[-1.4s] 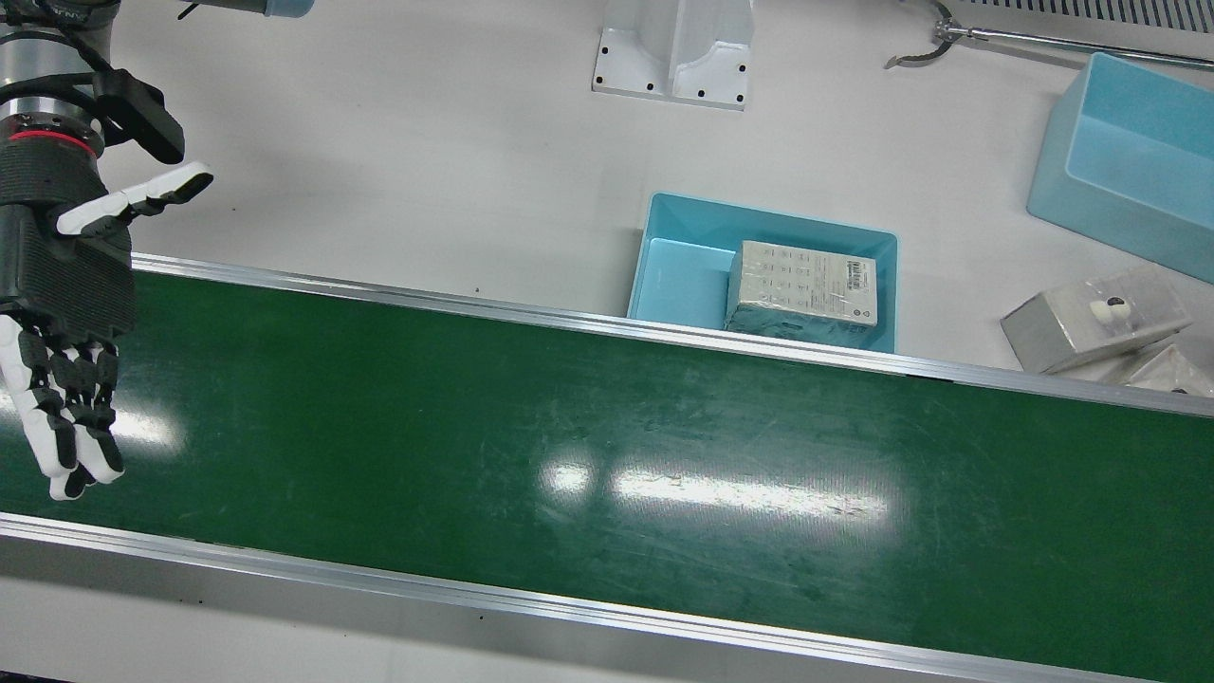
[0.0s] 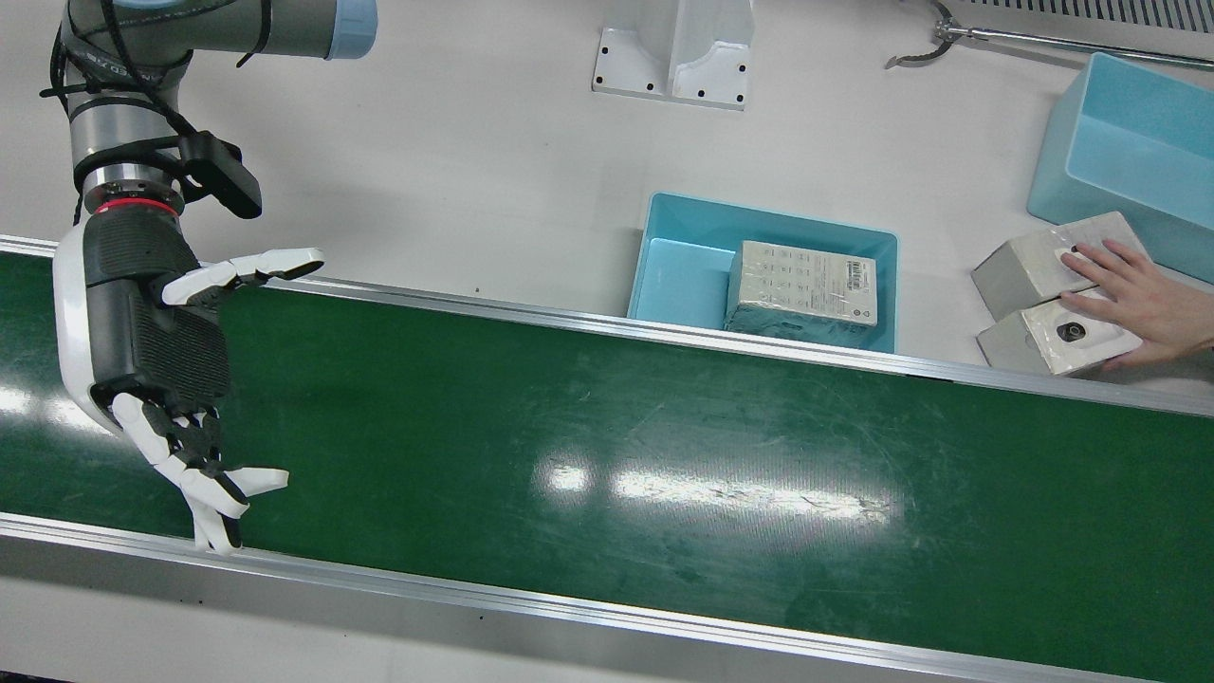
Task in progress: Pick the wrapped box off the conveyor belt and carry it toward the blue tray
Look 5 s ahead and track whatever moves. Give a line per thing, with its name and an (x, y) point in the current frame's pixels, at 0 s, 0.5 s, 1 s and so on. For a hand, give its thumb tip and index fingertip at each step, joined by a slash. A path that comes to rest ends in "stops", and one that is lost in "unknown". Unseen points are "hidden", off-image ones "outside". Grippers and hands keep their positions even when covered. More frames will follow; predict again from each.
wrapped white box: (1062, 336) hidden hidden hidden (1210, 524) (1199, 537) (1182, 540) (1168, 530) (1153, 520) (1125, 512) (1096, 504)
empty blue tray: (1136, 165) (1139, 165) (1141, 165) (1142, 165) (1142, 165) (1133, 161) (1045, 154) (908, 148) (772, 142) stops
metal reacher tool: (1053, 44) (1053, 44) (1053, 44) (1090, 39) (1151, 30) (1156, 101) (1095, 153) (1016, 159) (937, 165) (983, 139) (1029, 113)
left robot hand: (319, 260)/(245, 510) (318, 256)/(245, 511) (317, 252)/(246, 512) (324, 260)/(253, 508) (336, 275)/(265, 500) (339, 271)/(264, 499) (346, 269)/(281, 497) (361, 277)/(317, 490) (376, 285)/(353, 484) (350, 272)/(312, 500) (325, 259)/(272, 515)

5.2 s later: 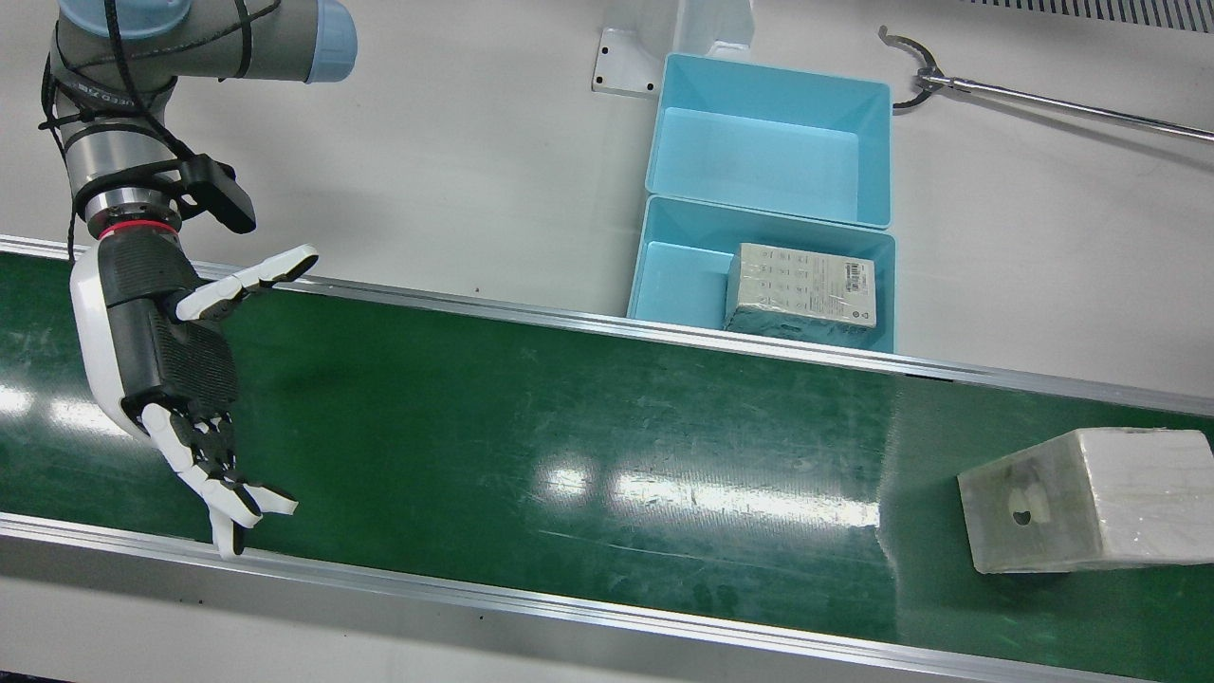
wrapped white box: (1085, 501) (1040, 494) (995, 487) (950, 480) (897, 472) (849, 465) (802, 459) (754, 453) (706, 446) (653, 438) (600, 430)
left robot hand: (315, 254)/(256, 522) (311, 261)/(248, 518) (307, 268)/(241, 514) (303, 275)/(233, 510) (288, 259)/(240, 509) (293, 263)/(245, 511) (303, 272)/(249, 514) (310, 277)/(255, 517) (313, 277)/(262, 520) (312, 280)/(262, 515) (311, 284)/(262, 509)

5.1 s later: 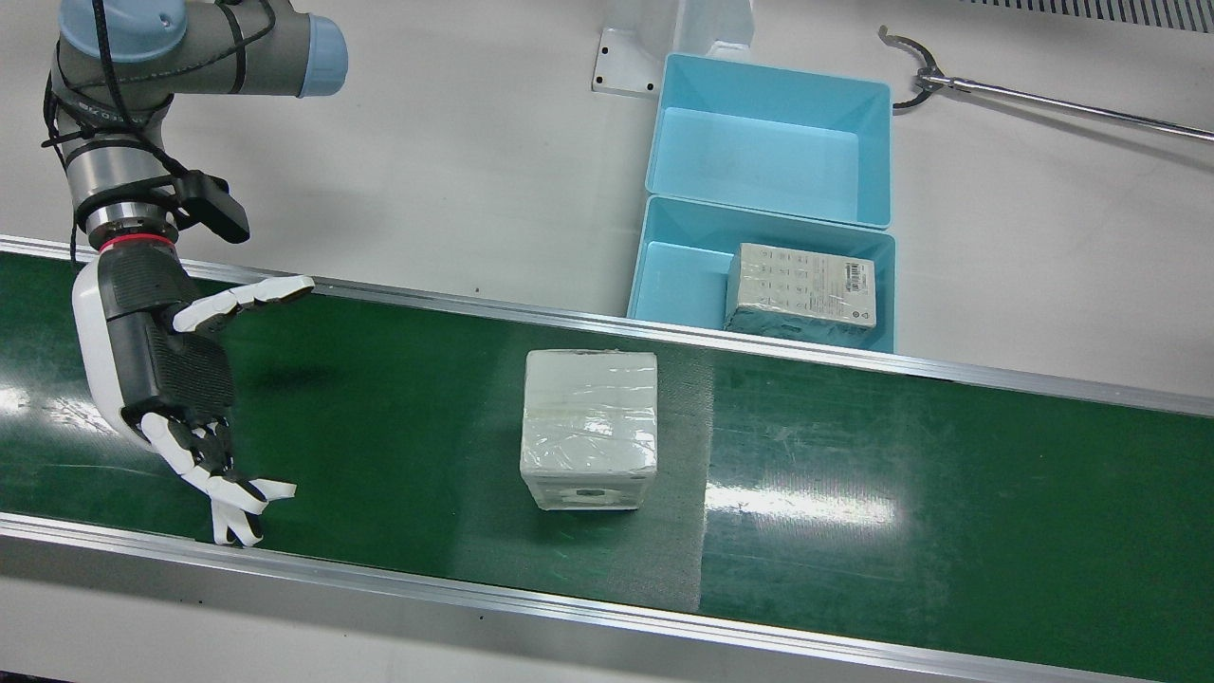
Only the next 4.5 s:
wrapped white box: (590, 429) (539, 422) (488, 416) (438, 409) (391, 403) (349, 385) (312, 359) (275, 333) (363, 273) (536, 191)
left robot hand: (311, 285)/(262, 508) (310, 285)/(259, 514) (310, 286)/(256, 519) (309, 286)/(254, 521) (309, 285)/(254, 519) (297, 275)/(249, 498) (277, 258)/(239, 464) (257, 242)/(229, 431) (361, 189)/(335, 351) (549, 111)/(517, 240)

